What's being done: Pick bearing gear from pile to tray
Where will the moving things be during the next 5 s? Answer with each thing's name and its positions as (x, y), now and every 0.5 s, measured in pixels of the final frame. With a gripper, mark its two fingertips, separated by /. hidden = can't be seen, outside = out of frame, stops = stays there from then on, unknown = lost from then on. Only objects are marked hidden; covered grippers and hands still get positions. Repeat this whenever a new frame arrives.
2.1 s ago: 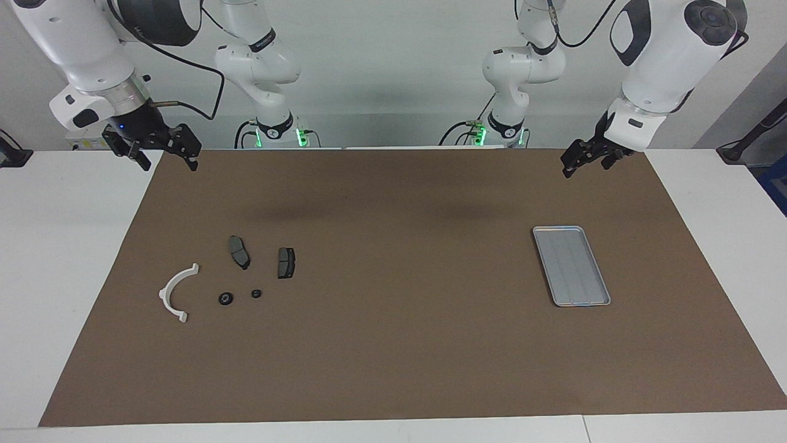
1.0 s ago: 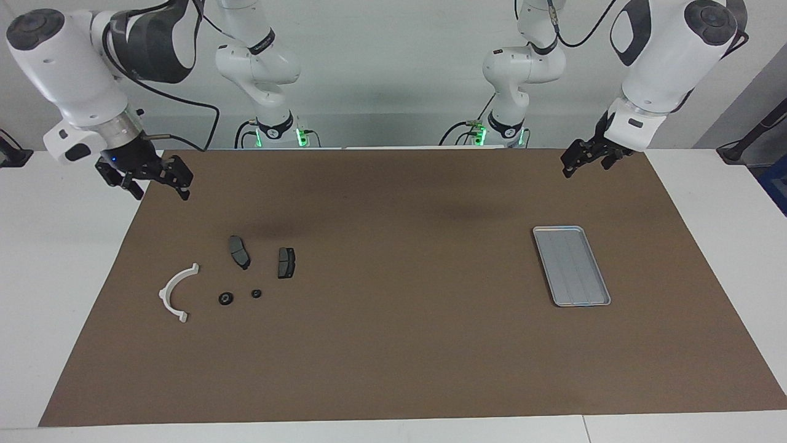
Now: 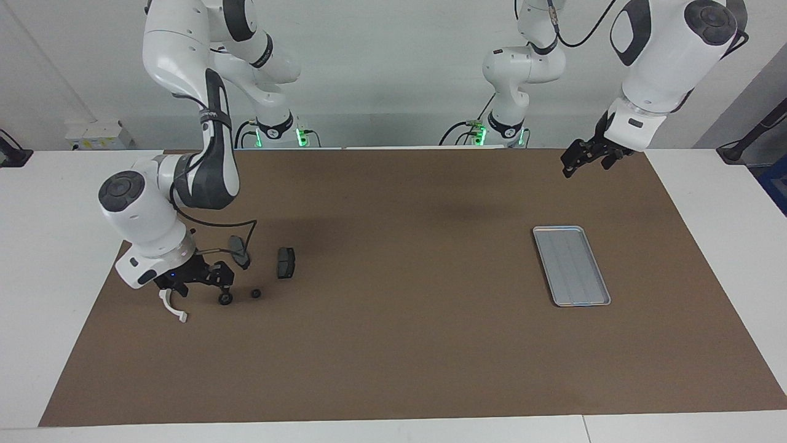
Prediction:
larger black bearing gear: (225, 298) (225, 298) (225, 298) (225, 298) (225, 298) (225, 298) (225, 298) (233, 287) (307, 256) (394, 222) (395, 236)
robot's right gripper: (186, 293)/(225, 291) (191, 299)/(229, 296) (196, 304)/(233, 301) (198, 304)/(234, 302) (203, 301)/(239, 299) (206, 299)/(241, 297) (218, 300)/(231, 299) (228, 287)/(242, 286) (330, 244)/(344, 247) (390, 222)/(402, 226) (387, 236)/(399, 239)

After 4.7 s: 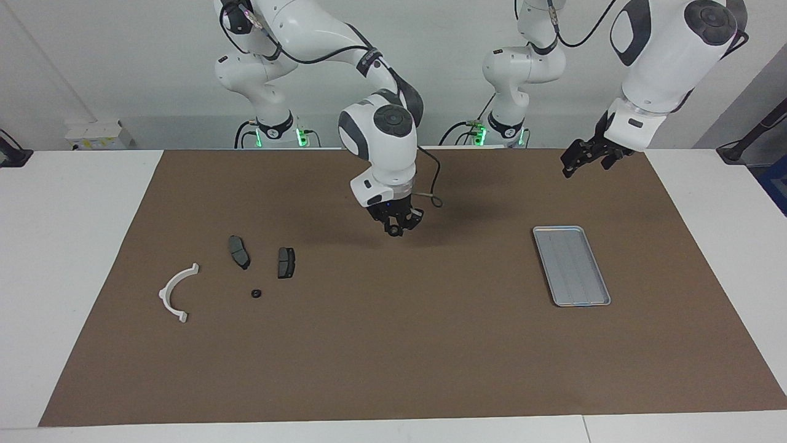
larger black bearing gear: (395, 230) (395, 240) (396, 246) (390, 253) stops
robot's left gripper: (569, 174)/(604, 166) (569, 174)/(604, 166) (569, 174)/(604, 166) (569, 174)/(604, 166) (566, 175)/(601, 167) (547, 185)/(582, 178) (500, 206)/(535, 199) (432, 232)/(464, 223) (388, 255)/(418, 244) (374, 262)/(402, 248) (377, 263)/(404, 250)
robot's right gripper: (388, 229)/(401, 233) (388, 240)/(400, 243) (390, 250)/(402, 253) (383, 254)/(396, 257) (362, 256)/(391, 264) (269, 287)/(303, 287) (239, 295)/(273, 290) (236, 297)/(270, 292) (238, 298)/(271, 293) stops

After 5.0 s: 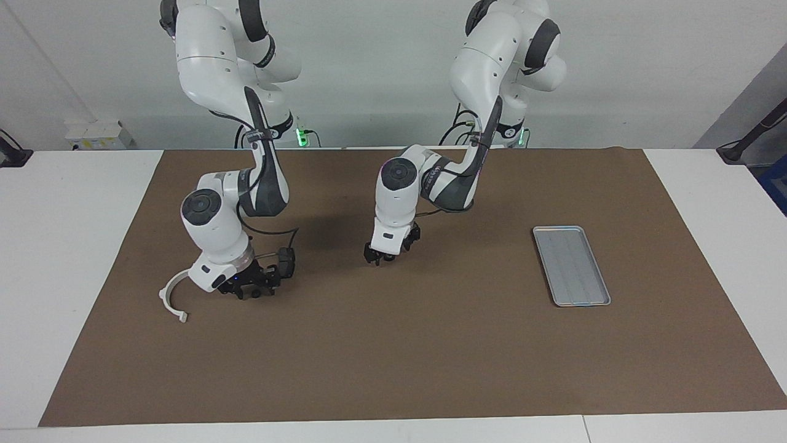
larger black bearing gear: (389, 255) (386, 257) (392, 261) (460, 249) (517, 240) (537, 240) (555, 241) stops
smaller black bearing gear: (256, 293) (255, 292) (249, 284) (304, 258) (357, 233) (390, 223) (403, 241) (402, 249) stops
robot's left gripper: (377, 263)/(404, 250) (383, 262)/(398, 254) (389, 262)/(399, 257) (444, 257)/(454, 251) (519, 242)/(530, 239) (546, 247)/(557, 245) (554, 245)/(565, 243) (548, 245)/(559, 243) (548, 246)/(558, 244) (546, 246)/(560, 244) (553, 249)/(569, 246)
robot's right gripper: (243, 296)/(272, 292) (253, 297)/(262, 296) (244, 288)/(254, 287) (254, 275)/(264, 274) (360, 229)/(370, 231) (394, 226)/(403, 228) (401, 244)/(409, 245) (399, 250)/(407, 251) (385, 250)/(413, 255) (313, 256)/(352, 259) (197, 220)/(244, 215)

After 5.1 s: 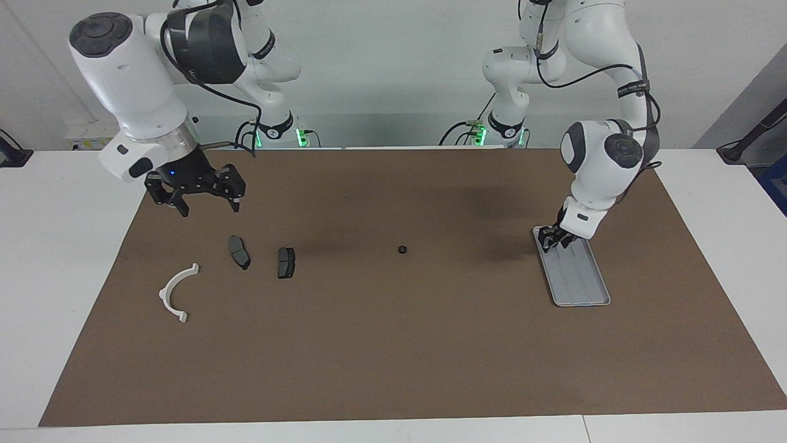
smaller black bearing gear: (402, 249) (402, 249) hidden hidden hidden hidden hidden (395, 255) (407, 257) (420, 259) (462, 265)
robot's left gripper: (550, 250)/(566, 246) (487, 250)/(506, 243) (424, 262)/(445, 252) (390, 263)/(411, 253) (394, 263)/(414, 252) (393, 262)/(412, 251) (394, 261)/(411, 251) (395, 258)/(413, 249) (395, 256)/(409, 249) (399, 255)/(406, 252) (465, 269)/(472, 266)
robot's right gripper: (191, 214)/(238, 210) (182, 186)/(226, 184) (164, 181)/(209, 180) (157, 178)/(203, 179) stops

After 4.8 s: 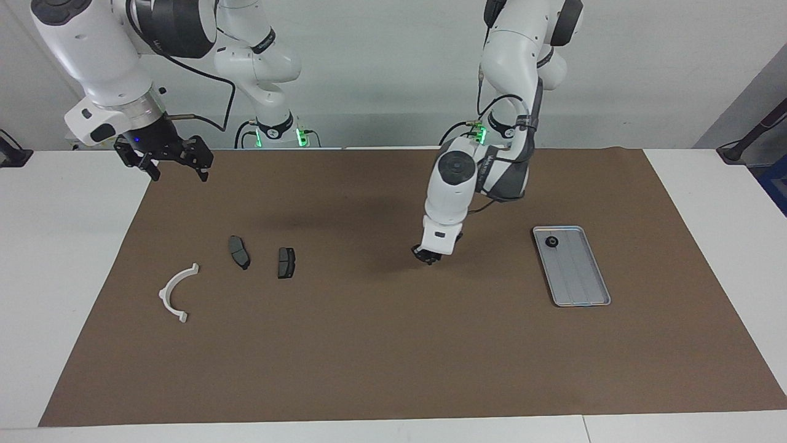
smaller black bearing gear: (427, 260) (508, 271) (573, 279) (583, 278) stops
robot's left gripper: (422, 261)/(429, 258) (521, 277)/(529, 275) (574, 282)/(582, 280) (583, 281)/(591, 279) (578, 280)/(585, 278) (577, 284)/(603, 278) (598, 254)/(632, 247) (596, 208)/(632, 202) (598, 183)/(635, 177) stops

